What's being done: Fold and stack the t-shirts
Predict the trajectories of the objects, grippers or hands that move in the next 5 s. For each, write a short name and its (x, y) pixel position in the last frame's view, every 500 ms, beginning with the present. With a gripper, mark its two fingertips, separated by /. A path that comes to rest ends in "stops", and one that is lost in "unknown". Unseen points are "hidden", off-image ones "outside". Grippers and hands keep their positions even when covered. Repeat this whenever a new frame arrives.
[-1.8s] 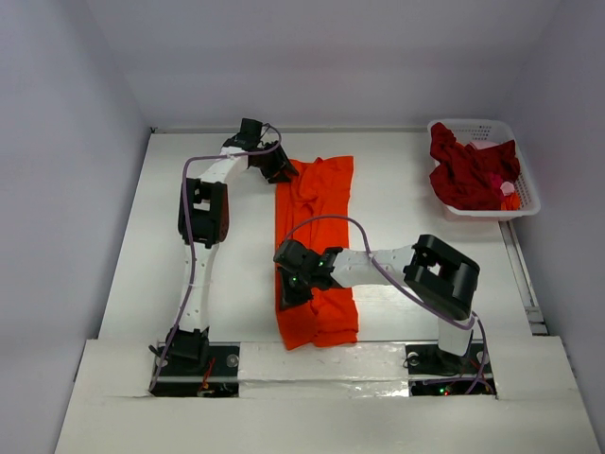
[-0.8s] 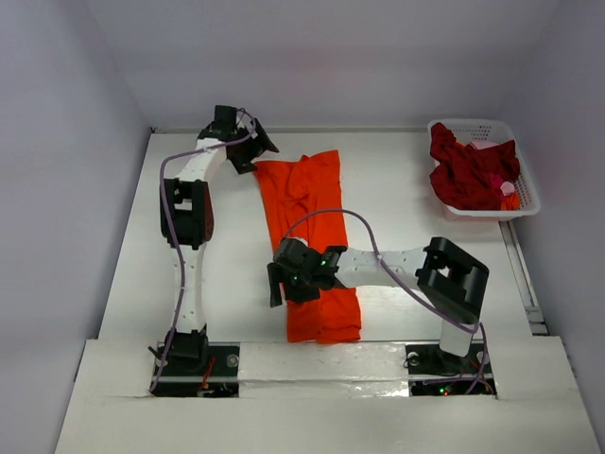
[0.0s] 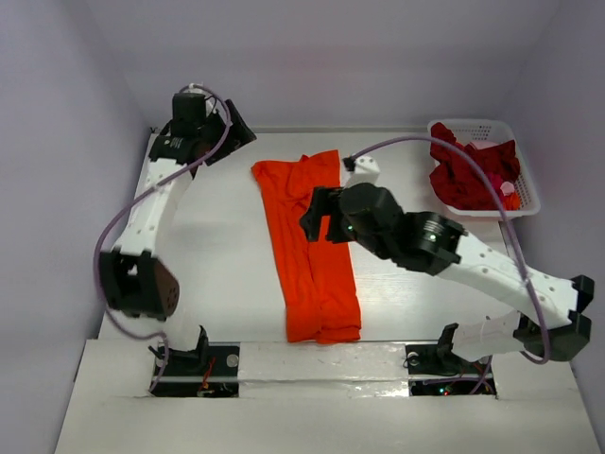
robot's left gripper: (231, 151)/(255, 137) (219, 147)/(244, 133) (237, 247)/(263, 233) (233, 293)/(261, 280) (255, 306)/(280, 293) (275, 320)/(301, 311) (275, 335)/(302, 325) (276, 341)/(302, 329) (282, 337)/(308, 324) (276, 340)/(302, 328) (281, 352)/(306, 338)
robot's right gripper: (300, 218)/(331, 215) (323, 207)/(359, 205) (338, 237)/(374, 240) (340, 288)/(368, 291) (332, 297)/(357, 303) (330, 307)/(356, 315) (335, 327)/(362, 336) (335, 326)/(361, 337) (336, 326)/(359, 337) stops

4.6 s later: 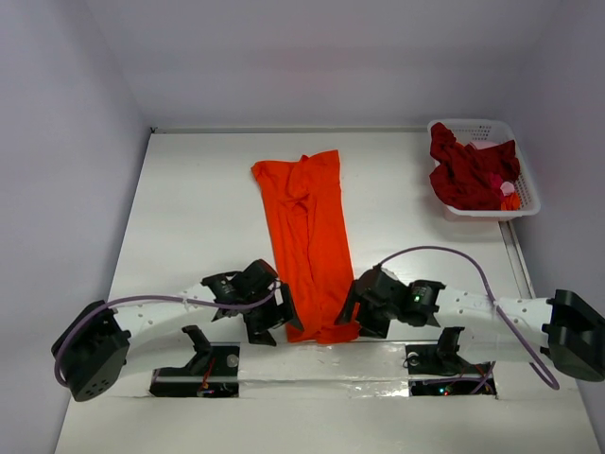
robot's left gripper: (276, 342)/(302, 329) (282, 352)/(307, 338) (281, 340)/(305, 327) (282, 339)/(300, 330) (284, 340)/(296, 334) (288, 341)/(297, 337) stops
robot's right gripper: (336, 322)/(358, 332) (337, 322)/(358, 332) (340, 322)/(361, 333) (340, 322)/(361, 333) (340, 323)/(361, 333) (340, 323)/(361, 333) (341, 325)/(362, 335) (342, 327)/(361, 335) (344, 327)/(357, 333) (349, 329)/(351, 330) (350, 329)/(350, 329)

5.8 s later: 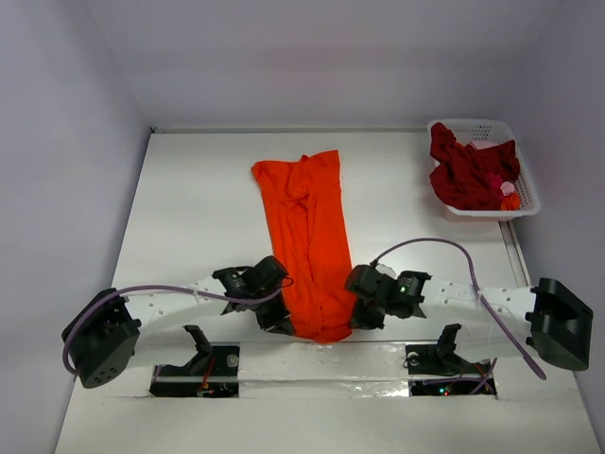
orange t-shirt: (310, 242) (310, 239) (309, 235) (308, 229) (307, 224) (307, 222) (306, 220) stops
robot's left gripper: (292, 332)/(294, 331) (293, 323)/(294, 322) (289, 310)/(291, 309) (286, 295)/(288, 294) (286, 277)/(287, 276) (283, 264)/(285, 263) (281, 259)/(282, 258) (281, 243)/(282, 242) (279, 239)/(281, 238) stops
robot's right gripper: (350, 325)/(350, 325) (351, 316)/(351, 316) (353, 310)/(353, 310) (352, 295)/(352, 295) (347, 273)/(347, 273) (351, 259)/(351, 259) (348, 247)/(348, 247) (345, 240)/(345, 240) (341, 236)/(341, 236) (337, 236)/(337, 236) (334, 231)/(334, 231)

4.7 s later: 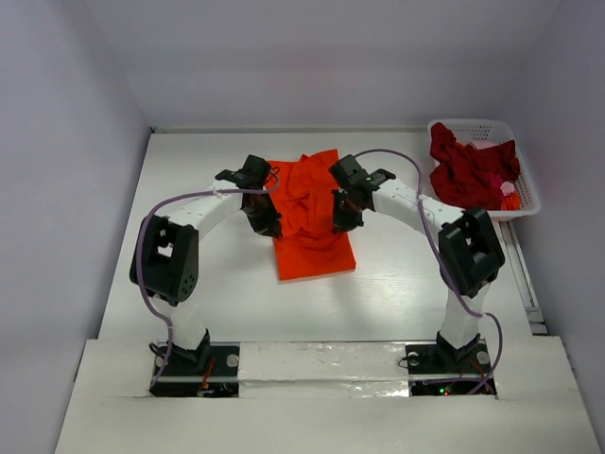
robot's left gripper: (279, 236)/(281, 235) (278, 235)/(280, 234) (257, 213)/(271, 204) (274, 230)/(276, 229) (281, 248)/(283, 247) (287, 243)/(289, 243) (287, 243)/(288, 242) (283, 237)/(284, 236) (281, 233)/(283, 232) (281, 230)/(282, 229) (278, 228)/(280, 228)
robot's right gripper: (336, 232)/(336, 232) (333, 230)/(334, 230) (337, 203)/(356, 206) (343, 212)/(343, 212) (340, 234)/(340, 234) (334, 235)/(334, 235) (329, 228)/(329, 228) (329, 225)/(329, 225) (331, 231)/(331, 231) (329, 236)/(329, 236) (326, 233)/(326, 233)

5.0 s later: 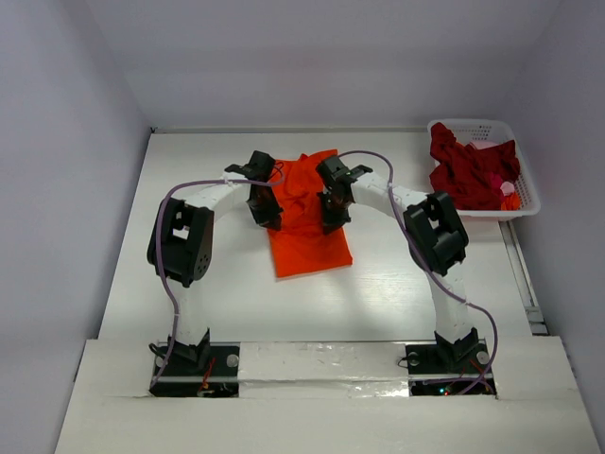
robot's left gripper: (278, 228)/(280, 228) (277, 228)/(279, 227) (286, 232)/(288, 232) (287, 250)/(289, 249) (292, 260)/(294, 260) (293, 262)/(295, 261) (283, 266)/(285, 266) (238, 190)/(254, 179) (236, 187)/(246, 179) (238, 175)/(246, 167) (242, 178)/(250, 170)
robot's right gripper: (326, 233)/(326, 233) (325, 231)/(325, 231) (324, 225)/(324, 225) (324, 223)/(324, 223) (321, 220)/(321, 220) (324, 211)/(324, 211) (339, 194)/(340, 194) (334, 160)/(355, 163) (337, 152)/(356, 159) (326, 161)/(343, 168) (328, 147)/(344, 156)

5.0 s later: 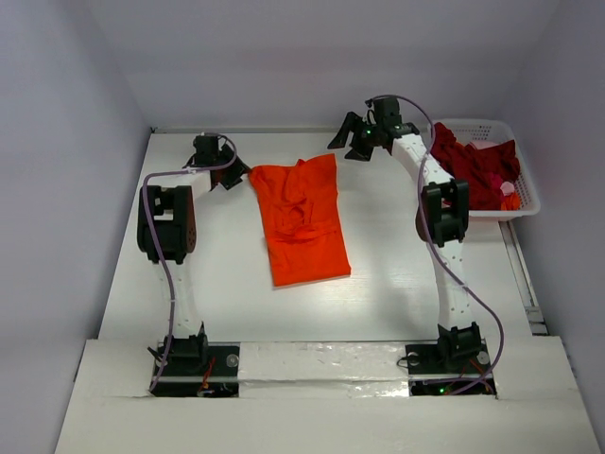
orange t-shirt: (302, 221) (302, 221) (302, 221) (302, 221) (302, 221) (302, 222) (303, 223) (304, 226) (307, 248) stops
robot's left gripper: (242, 178)/(250, 170) (243, 181)/(251, 173) (223, 136)/(226, 132) (284, 193)/(286, 192) (268, 223)/(269, 223) (276, 245)/(278, 244) (284, 259)/(286, 258) (294, 264)/(296, 264) (282, 289)/(283, 288) (272, 295)/(274, 295) (260, 237)/(272, 231)
robot's right gripper: (328, 148)/(344, 157) (324, 148)/(338, 160) (325, 157)/(334, 161) (319, 214)/(319, 214) (326, 230)/(326, 230) (326, 243)/(326, 243) (324, 258)/(324, 258) (321, 269)/(321, 269) (333, 287)/(333, 287) (334, 292)/(334, 292) (317, 236)/(335, 237)

